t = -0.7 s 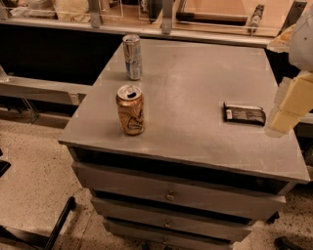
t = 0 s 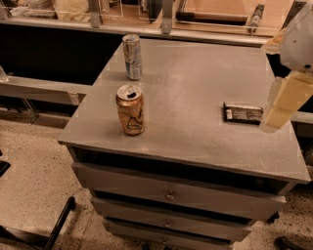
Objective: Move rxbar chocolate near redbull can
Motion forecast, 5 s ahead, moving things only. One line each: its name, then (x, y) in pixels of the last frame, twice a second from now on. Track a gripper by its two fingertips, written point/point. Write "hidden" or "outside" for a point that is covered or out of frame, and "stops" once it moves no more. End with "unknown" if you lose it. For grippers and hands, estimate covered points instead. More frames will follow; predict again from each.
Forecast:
black RXBAR chocolate bar: (244, 114) (244, 114) (244, 114) (244, 114) (244, 114) (244, 114) (243, 112) (243, 110) (242, 103) (237, 92) (227, 80)
robot gripper with yellow fingers: (267, 130)/(263, 49) (264, 128)/(260, 57) (261, 126)/(257, 66) (257, 127)/(254, 75) (252, 130)/(249, 89) (248, 129)/(246, 99) (247, 122)/(246, 104) (247, 119)/(245, 102) (246, 112)/(244, 96) (240, 102)/(239, 85) (230, 89)/(229, 73)

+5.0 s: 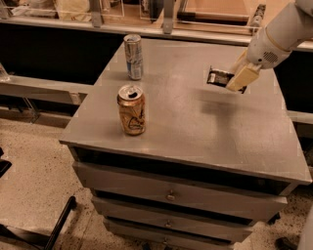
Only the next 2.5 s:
black RXBAR chocolate bar: (227, 80) (195, 73) (177, 71) (166, 71) (161, 75) (162, 77)
robot gripper with yellow fingers: (230, 89)/(229, 73) (198, 81)/(198, 66) (180, 79)/(180, 64) (169, 79)/(170, 65) (163, 82)/(164, 68) (163, 87)/(167, 61)

